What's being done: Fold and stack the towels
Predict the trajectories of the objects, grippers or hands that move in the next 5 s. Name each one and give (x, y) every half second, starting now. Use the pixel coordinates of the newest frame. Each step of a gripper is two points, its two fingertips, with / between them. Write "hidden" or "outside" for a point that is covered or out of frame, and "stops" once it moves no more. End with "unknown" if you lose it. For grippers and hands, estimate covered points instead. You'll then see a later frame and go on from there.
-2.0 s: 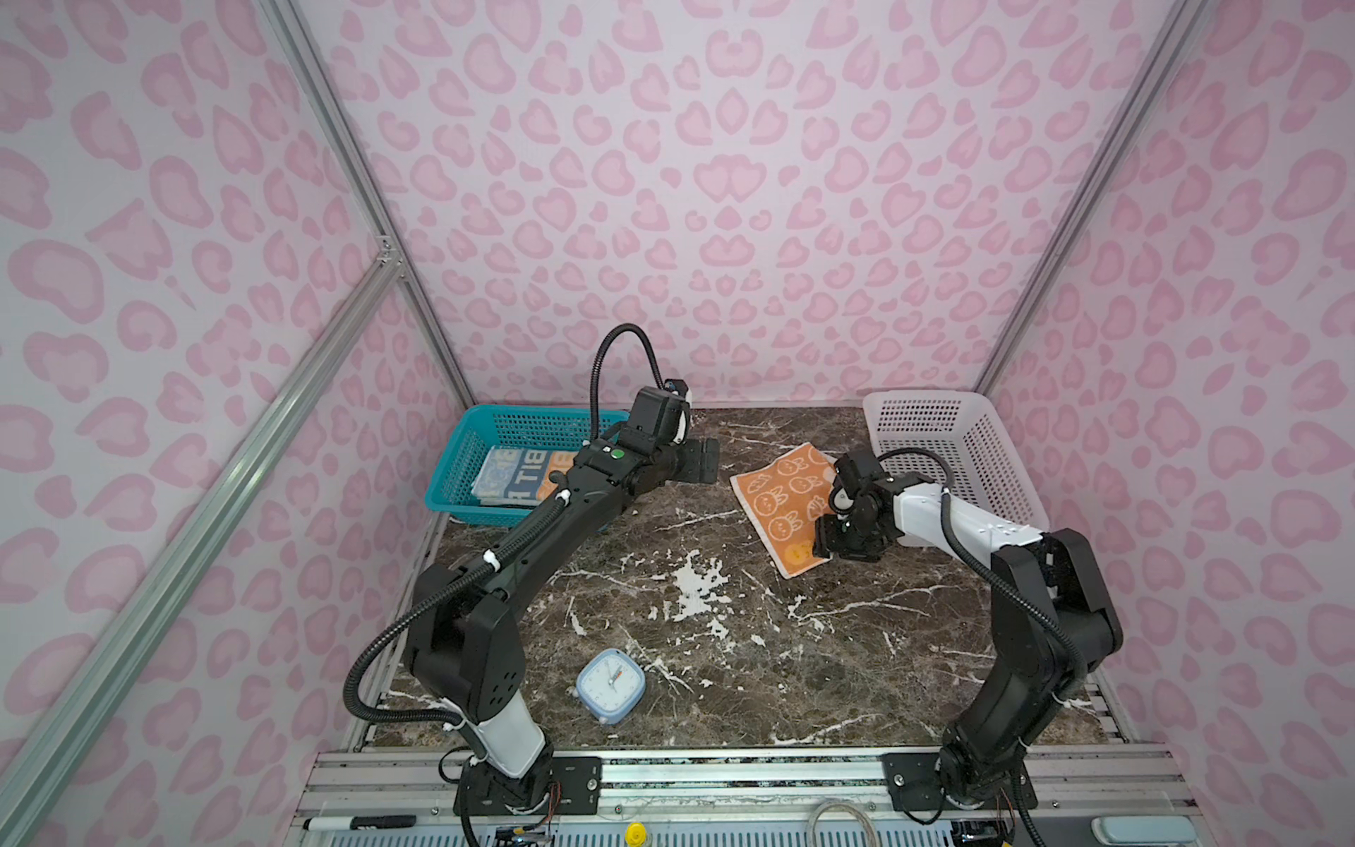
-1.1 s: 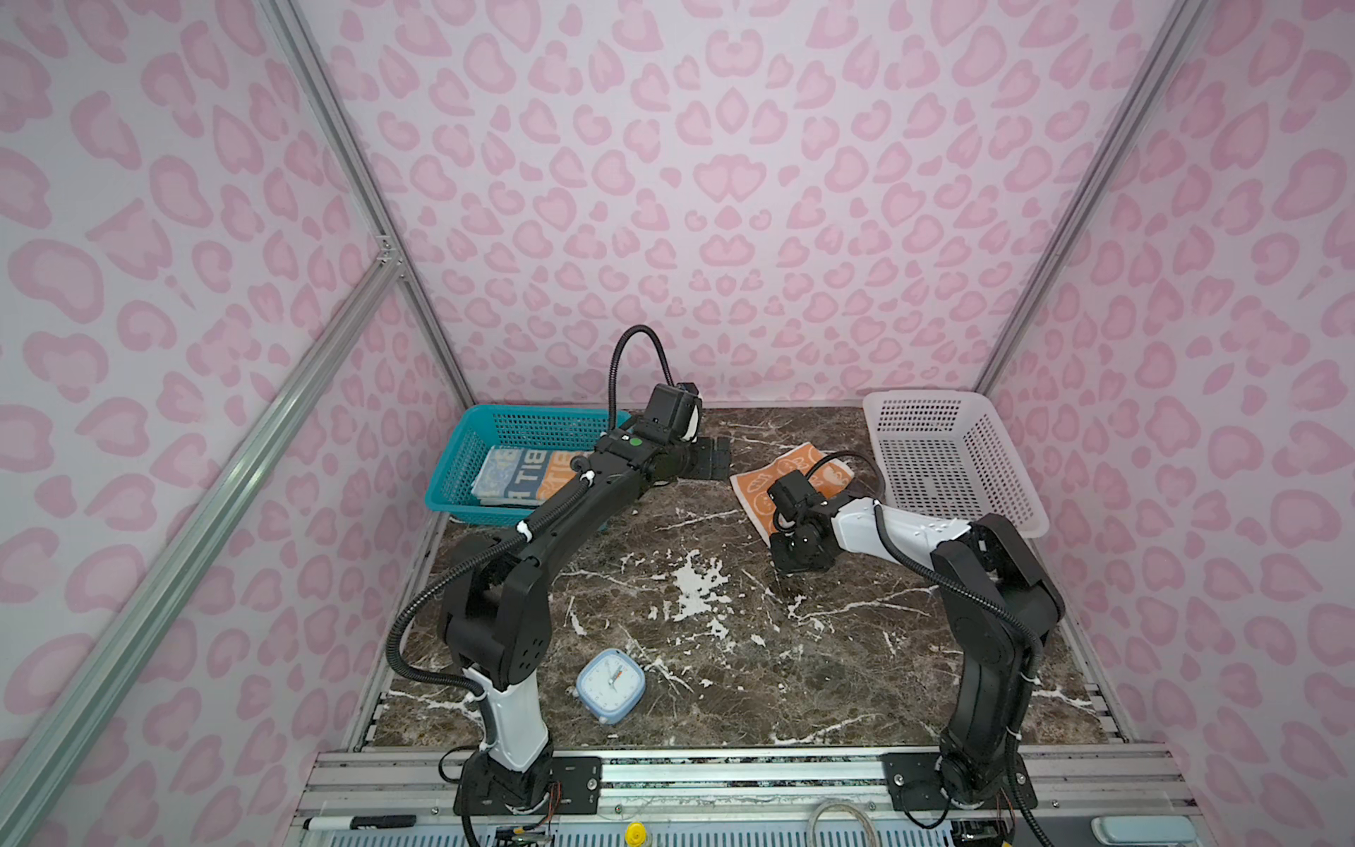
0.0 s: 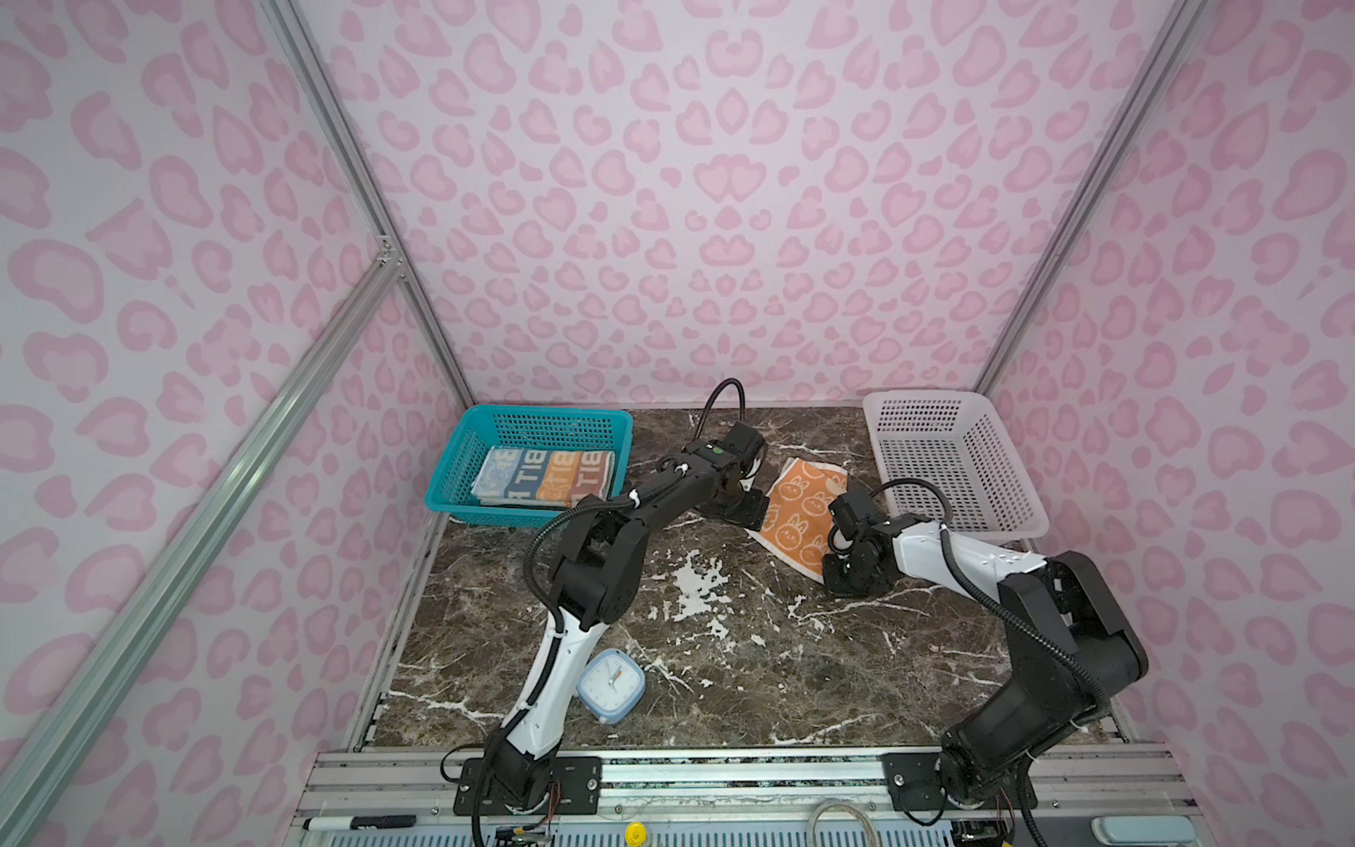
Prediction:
orange patterned towel: (805, 519) (805, 519) (805, 519) (802, 511) (789, 477) (757, 427) (719, 418) (752, 463) (751, 496) (749, 495) (746, 468)
robot's left gripper: (727, 515)/(760, 524) (735, 519)/(757, 524) (743, 522)/(755, 525) (752, 519)/(753, 519) (723, 467)/(725, 467) (675, 345)/(677, 344) (650, 321)/(652, 321) (663, 341)/(665, 341) (682, 395)/(684, 395) (682, 395)/(683, 395) (658, 350)/(660, 350)
robot's right gripper: (835, 591)/(836, 591) (835, 592)/(836, 592) (833, 592)/(835, 592) (832, 589)/(834, 589) (813, 466)/(814, 466) (814, 378)/(816, 378) (835, 363)/(836, 362) (869, 369)/(870, 368) (808, 406)/(809, 406) (804, 398)/(805, 398) (814, 383)/(815, 382)

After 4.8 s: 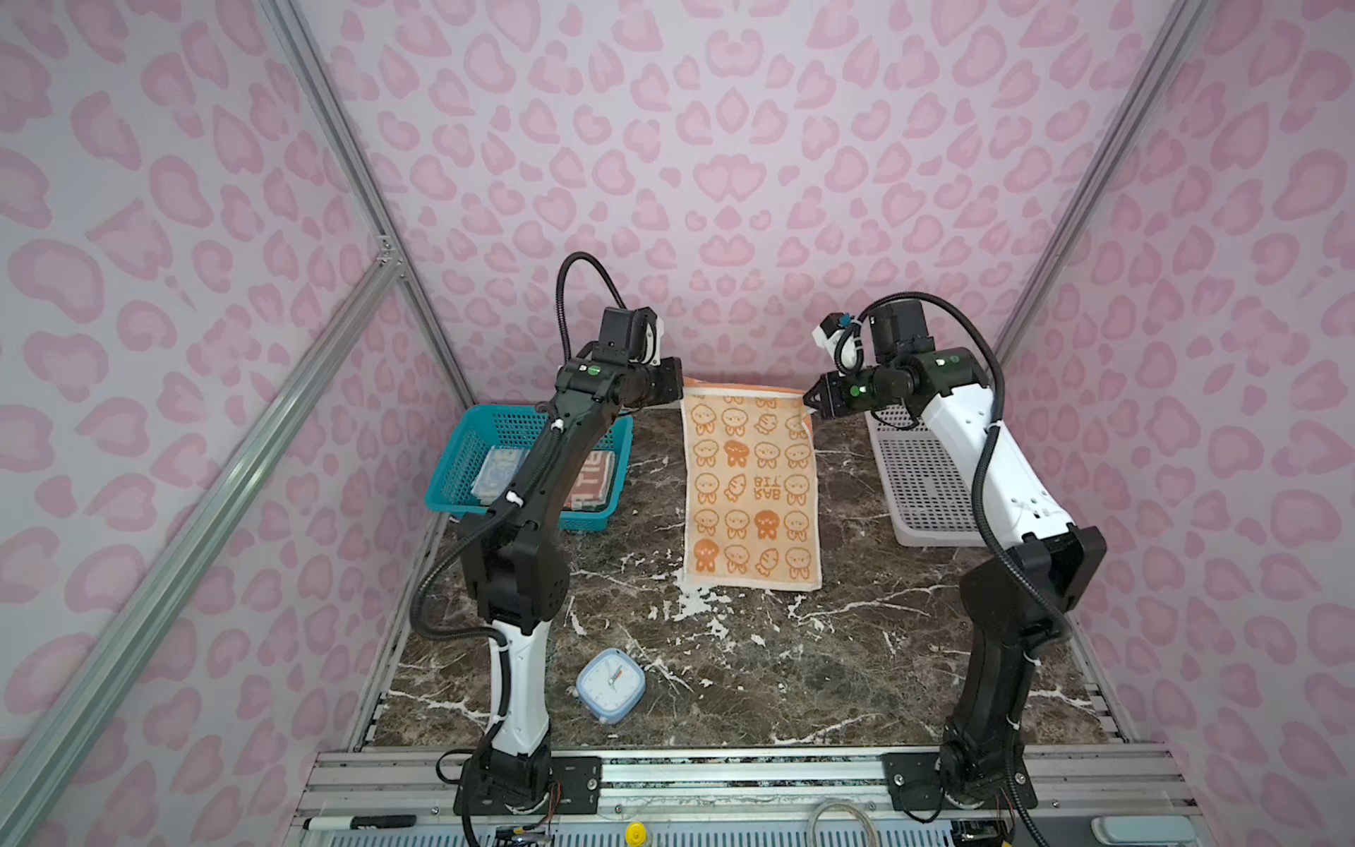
orange patterned towel: (749, 485) (742, 449) (738, 481) (735, 518) (734, 533) (733, 545) (733, 553) (733, 558) (733, 559) (737, 549) (739, 547)
robot's left gripper: (676, 383)/(678, 383) (649, 372)/(651, 372) (636, 368)/(638, 368) (663, 391)/(665, 390) (671, 429)/(672, 428) (671, 501)/(672, 501) (671, 516)/(673, 515) (669, 537)/(671, 537) (671, 574)/(672, 573) (674, 544)/(676, 544) (671, 566)/(673, 565)
robot's right gripper: (807, 399)/(808, 399) (825, 389)/(826, 388) (858, 405)/(859, 404) (808, 396)/(808, 396) (783, 443)/(784, 443) (790, 499)/(791, 498) (797, 539)/(798, 538) (798, 555)/(799, 555) (797, 592)/(798, 591) (799, 554)/(800, 554) (801, 579)/(802, 578)

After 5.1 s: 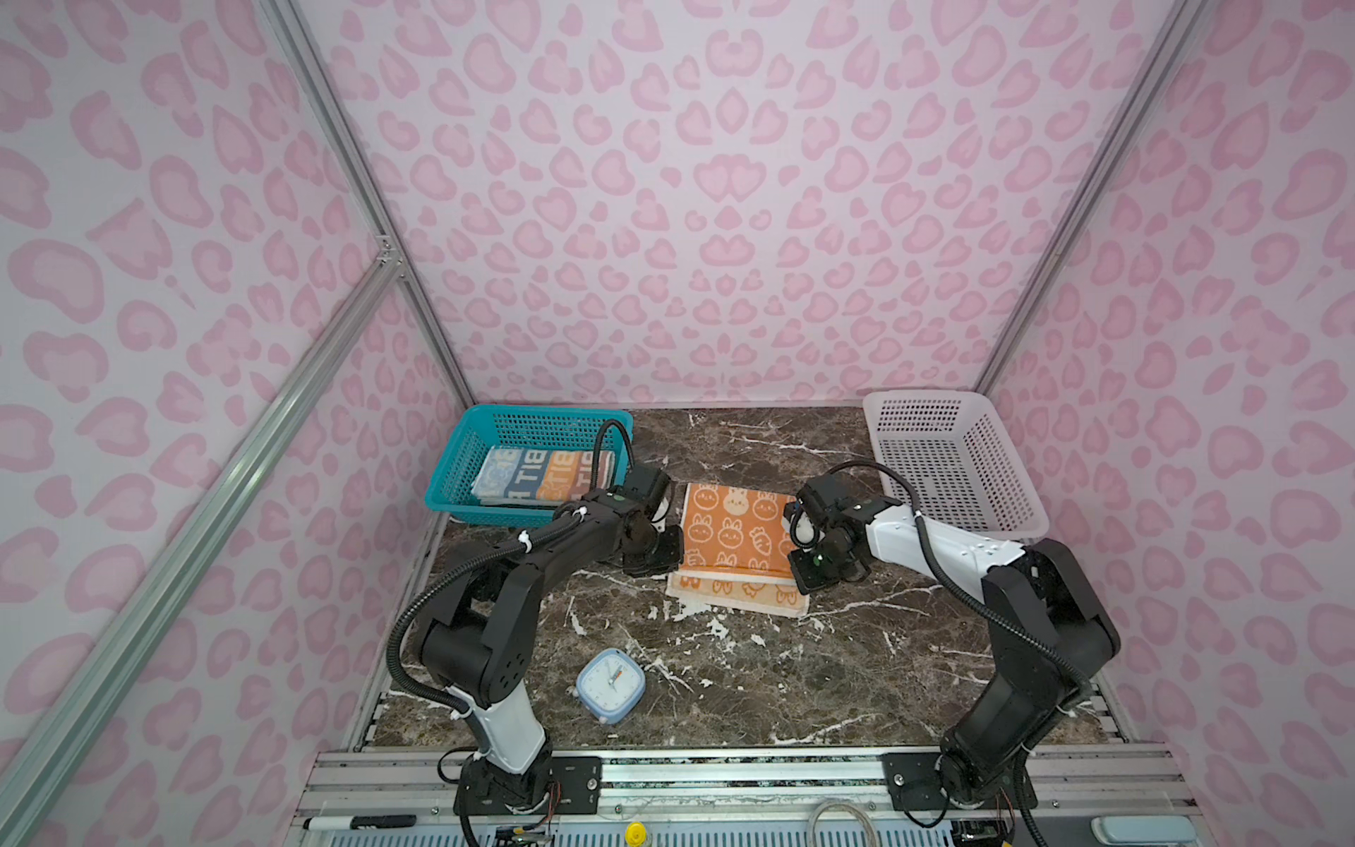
robot's left gripper: (673, 567)/(675, 567) (673, 569)/(674, 569) (670, 564)/(672, 564) (672, 584)/(674, 584) (671, 582)/(673, 582) (659, 570)/(692, 566) (697, 547)/(738, 529) (691, 581)/(732, 562) (707, 528)/(746, 508) (710, 537)/(748, 517) (711, 540)/(749, 520)
robot's right gripper: (801, 585)/(802, 584) (797, 581)/(798, 581) (801, 588)/(802, 588) (798, 608)/(799, 608) (797, 611)/(800, 609) (785, 611)/(814, 599) (757, 584)/(792, 591) (760, 570)/(794, 577) (767, 579)/(803, 583) (763, 590)/(800, 593) (738, 589)/(773, 589)

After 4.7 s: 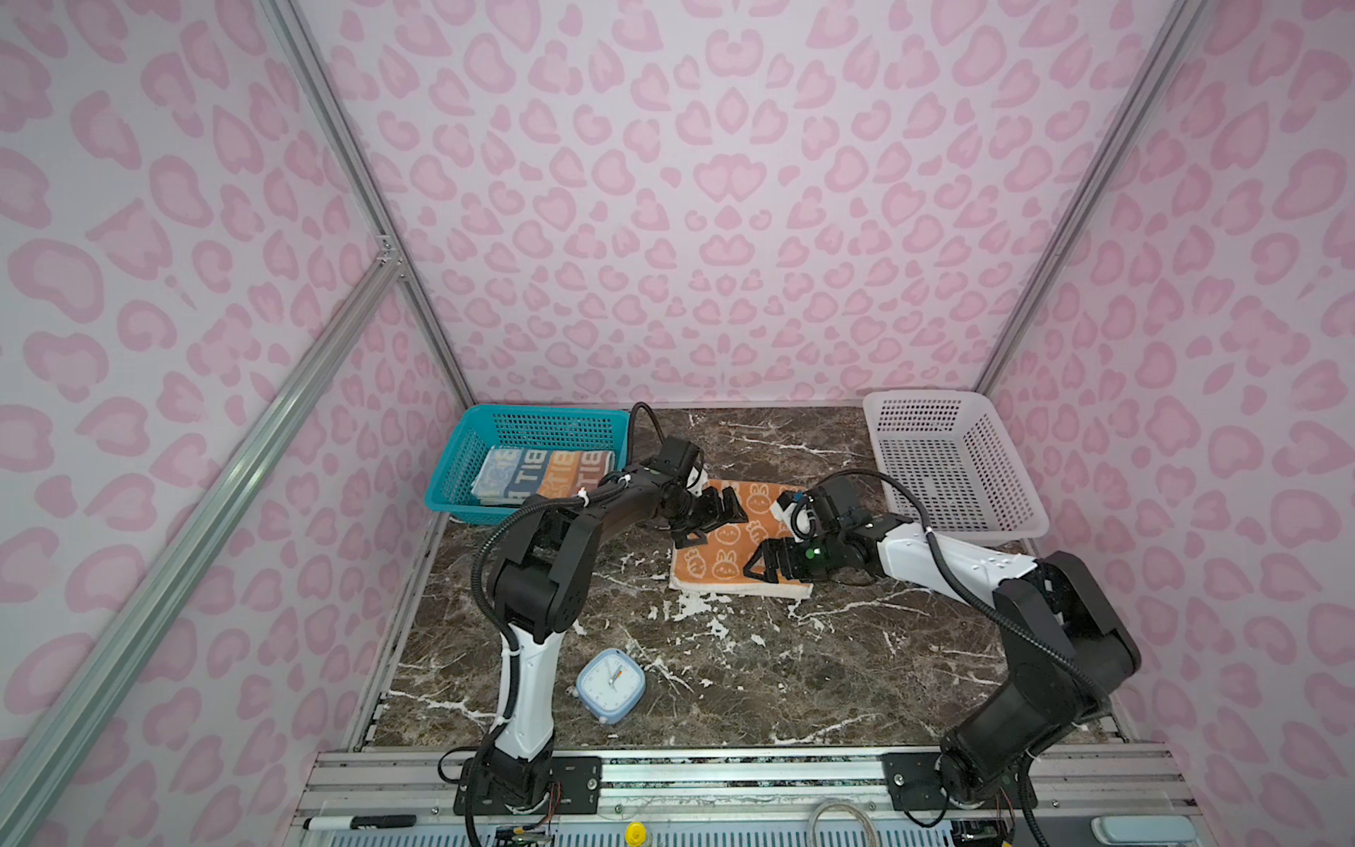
robot's left gripper: (709, 541)/(748, 521) (713, 540)/(751, 521) (709, 534)/(748, 515) (703, 516)/(743, 499) (697, 510)/(738, 495) (688, 490)/(729, 475) (688, 482)/(729, 467) (682, 487)/(717, 476) (677, 484)/(707, 474) stops
robot's right gripper: (745, 572)/(781, 573) (752, 598)/(789, 596) (797, 528)/(834, 536) (808, 500)/(828, 502) (802, 495)/(803, 495) (790, 474)/(791, 474) (781, 463)/(782, 462) (781, 465)/(782, 465) (785, 469)/(786, 468) stops

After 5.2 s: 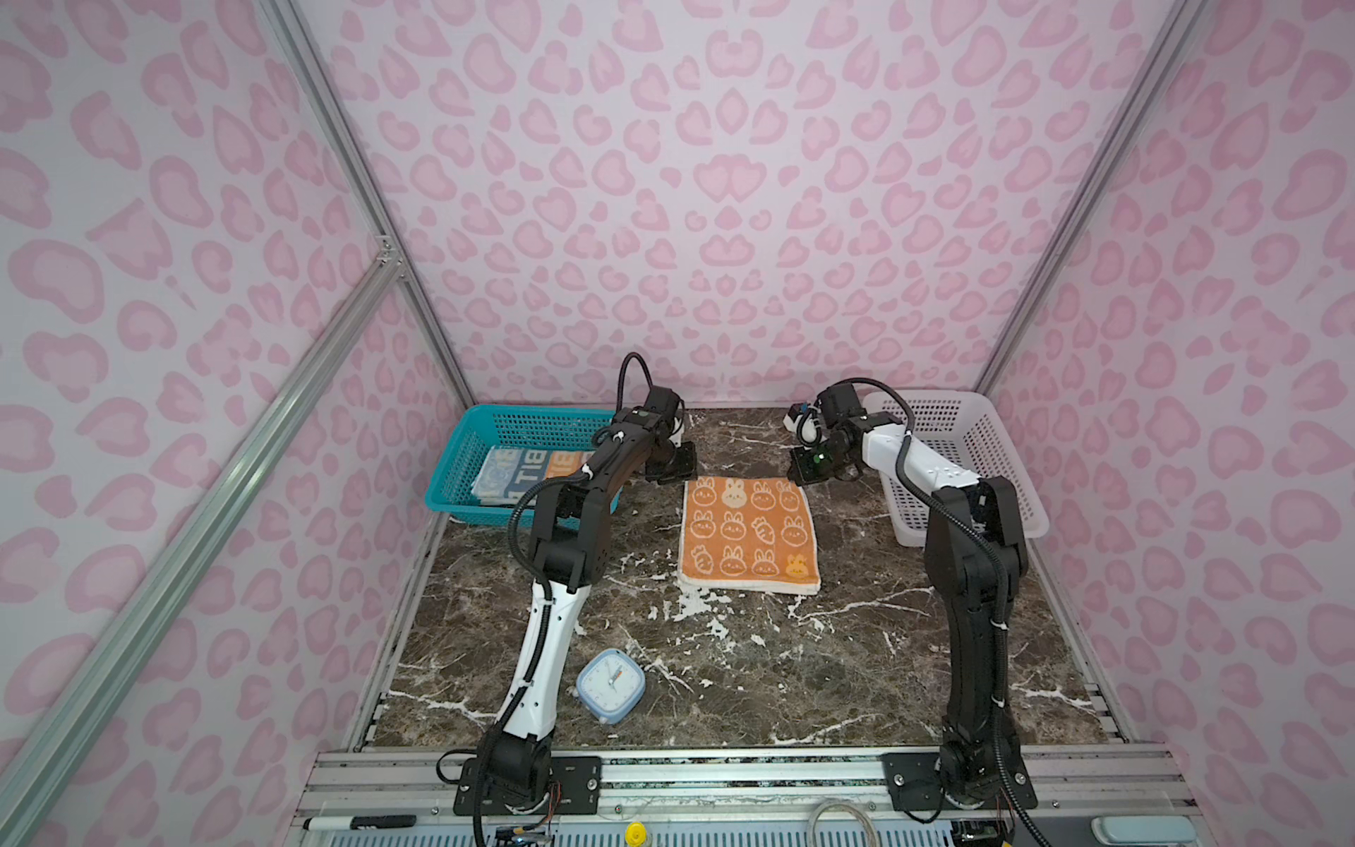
orange patterned towel: (747, 534) (747, 534) (744, 530) (753, 525) (737, 477) (747, 474) (749, 511) (746, 540) (734, 525) (732, 543) (730, 549)
robot's left gripper: (684, 481)/(699, 478) (695, 484)/(697, 483) (687, 479)/(689, 479) (691, 482)/(692, 482) (685, 429)/(686, 429) (684, 423)/(685, 423) (689, 459)/(690, 459) (695, 478)/(697, 478) (696, 459)/(697, 459) (681, 499)/(682, 499) (674, 514)/(676, 514)
robot's right gripper: (787, 476)/(788, 476) (789, 478)/(790, 478) (789, 471)/(790, 471) (794, 457)/(795, 457) (805, 443)/(806, 443) (809, 437)/(810, 436) (816, 469)/(817, 469) (812, 489)/(813, 489) (793, 476)/(794, 476) (795, 515)/(796, 514) (792, 543)/(793, 543)

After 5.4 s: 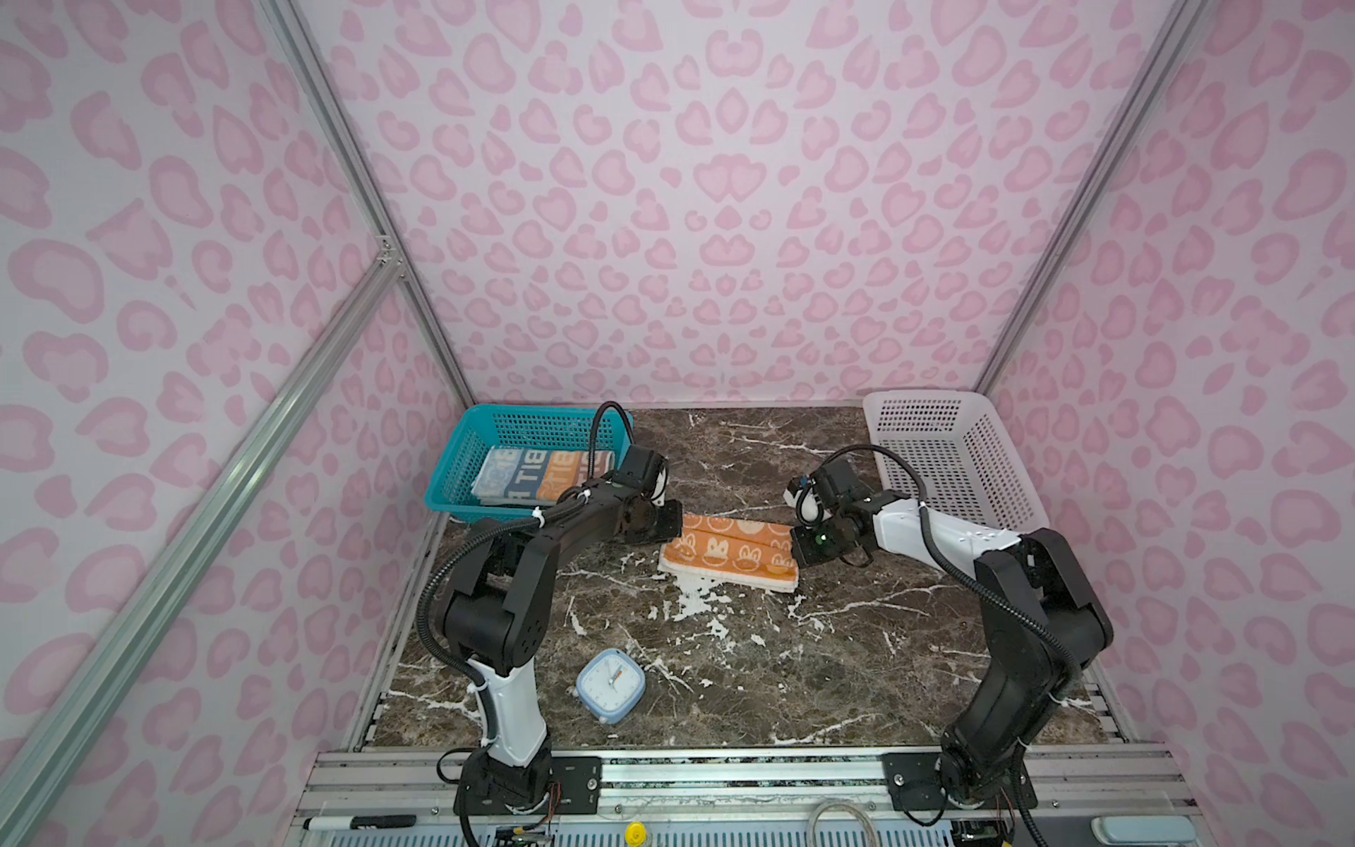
orange patterned towel: (730, 551) (730, 551) (725, 554) (722, 555) (721, 555) (700, 538) (628, 498) (581, 470) (567, 468) (560, 472) (554, 472)
robot's left gripper: (674, 533)/(676, 532) (658, 513)/(698, 505) (672, 563)/(711, 547) (654, 539)/(696, 529) (653, 553)/(687, 555) (673, 544)/(676, 544) (603, 477)/(607, 477) (537, 452)/(542, 452) (522, 457)/(526, 457) (505, 457)/(522, 460) (525, 433)/(573, 437)
robot's right gripper: (792, 554)/(793, 554) (771, 548)/(801, 542) (747, 572)/(776, 571) (767, 556)/(803, 556) (768, 560)/(804, 561) (772, 552)/(806, 554) (737, 509)/(772, 506) (698, 504)/(734, 496) (699, 515)/(735, 509) (699, 514)/(735, 508) (822, 443)/(872, 446)

